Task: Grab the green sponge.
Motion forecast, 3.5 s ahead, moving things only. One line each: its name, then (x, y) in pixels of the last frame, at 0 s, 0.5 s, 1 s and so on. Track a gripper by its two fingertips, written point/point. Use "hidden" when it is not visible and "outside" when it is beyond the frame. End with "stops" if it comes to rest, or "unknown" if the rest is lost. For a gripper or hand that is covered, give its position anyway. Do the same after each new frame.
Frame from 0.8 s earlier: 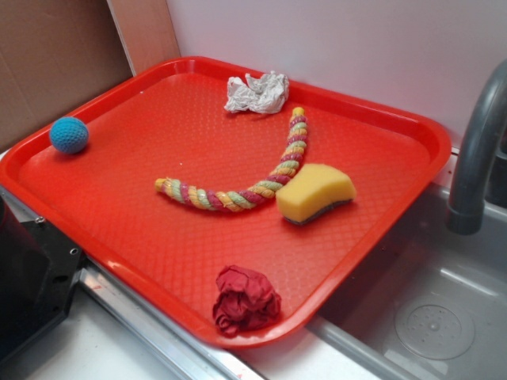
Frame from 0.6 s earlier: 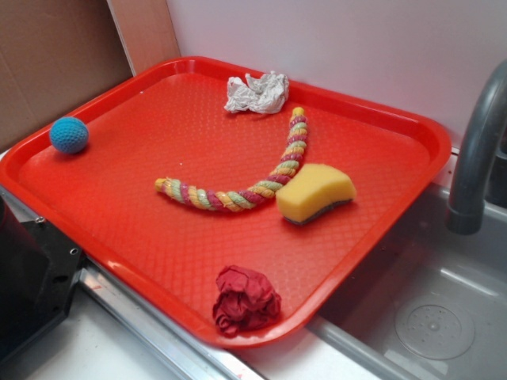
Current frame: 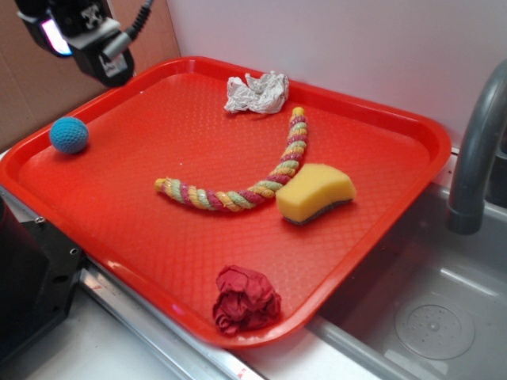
yellow and green sponge: (315, 193) (315, 193) (315, 193) (306, 185) (312, 185) (224, 133) (95, 9) hidden
multicolored twisted rope: (253, 188) (253, 188) (253, 188) (252, 188) (252, 188) (233, 191) stops
robot's right gripper: (76, 57)/(115, 78) (203, 126)/(239, 153) (305, 157)/(344, 193) (308, 177)/(339, 222) (301, 182)/(328, 221) (224, 118)/(240, 129) (103, 20)/(123, 19) outside

